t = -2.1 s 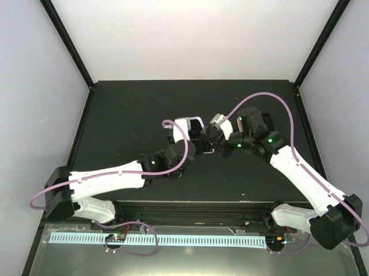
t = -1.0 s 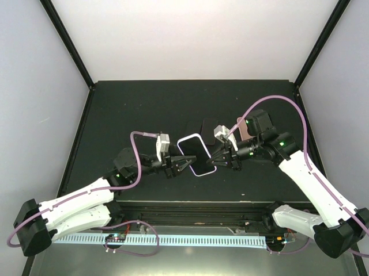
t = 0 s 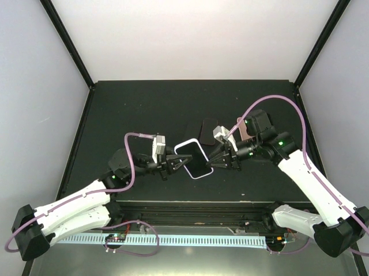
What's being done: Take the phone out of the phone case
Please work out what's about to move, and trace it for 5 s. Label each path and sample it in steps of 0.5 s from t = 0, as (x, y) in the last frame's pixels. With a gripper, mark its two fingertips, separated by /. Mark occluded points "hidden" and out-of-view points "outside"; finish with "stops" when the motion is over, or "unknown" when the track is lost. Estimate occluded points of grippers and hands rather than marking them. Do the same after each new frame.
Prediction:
silver-edged phone with black screen: (194, 159) (189, 164) (192, 165) (193, 165) (196, 164) (194, 157) (192, 154) (191, 154) (192, 152) (193, 145) (194, 139)
lavender phone case: (194, 159) (189, 164) (192, 165) (193, 165) (196, 164) (194, 157) (192, 154) (191, 154) (192, 152) (193, 145) (195, 139)
left gripper: (193, 156)/(190, 159) (188, 161)/(186, 164) (191, 162)/(189, 164) (193, 161)/(191, 164) (196, 159)/(193, 162) (194, 153)/(191, 156) (192, 150)/(190, 153) (190, 149)/(188, 152) (191, 148)/(189, 151) (191, 139)/(190, 143) (195, 136)/(193, 140)
right gripper: (206, 163)/(209, 165) (210, 163)/(211, 174) (208, 172)/(209, 182) (209, 173)/(209, 182) (210, 171)/(210, 180) (209, 162)/(209, 171) (209, 155)/(208, 165) (209, 149)/(207, 164) (209, 149)/(207, 162) (209, 150)/(209, 155) (209, 147)/(210, 151)

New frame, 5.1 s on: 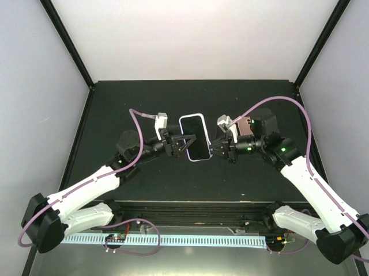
silver-edged phone with black screen: (195, 137) (216, 124) (220, 150) (222, 154) (225, 153) (225, 152) (224, 151) (221, 148) (212, 143) (192, 135) (173, 128)
lavender phone case: (195, 137) (217, 124) (222, 150) (223, 154) (227, 153) (227, 152) (226, 150) (225, 147) (226, 144) (228, 138) (230, 133)
left gripper: (195, 136)/(194, 140) (184, 136)/(182, 141) (199, 158)/(204, 163) (215, 160)/(220, 167) (223, 160)/(230, 165) (224, 157)/(231, 162) (221, 154)/(227, 158) (218, 152)/(223, 154) (209, 147)/(213, 149) (189, 139)/(194, 140) (170, 132)/(174, 133)
right gripper: (209, 147)/(210, 151) (224, 134)/(225, 139) (228, 153)/(228, 159) (227, 156)/(228, 162) (230, 155)/(230, 161) (230, 154)/(231, 160) (229, 152)/(230, 157) (227, 149)/(228, 154) (228, 146)/(229, 151) (231, 144)/(232, 147) (234, 141)/(235, 144)

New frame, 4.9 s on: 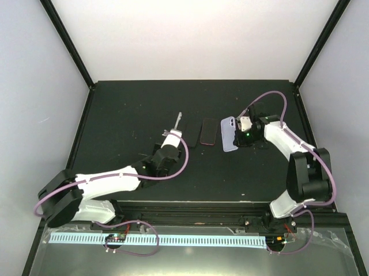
silver-edged phone with black screen: (175, 128) (158, 131) (157, 133) (164, 131) (169, 129) stops
left gripper: (172, 132)/(176, 133) (156, 135)/(160, 136) (155, 136)/(159, 137) (163, 133)/(167, 135) (168, 129)/(173, 131) (185, 133)/(193, 138) (185, 132)/(193, 137) (175, 128)/(181, 131) (161, 121)/(166, 125) (152, 124)/(155, 131) (150, 123)/(153, 132)
right gripper: (234, 141)/(235, 144) (234, 136)/(236, 139) (232, 136)/(234, 138) (241, 131)/(237, 136) (247, 131)/(239, 138) (250, 132)/(240, 139) (249, 132)/(244, 141) (248, 131)/(248, 144) (249, 128)/(252, 143) (251, 115)/(252, 133) (252, 115)/(252, 134)

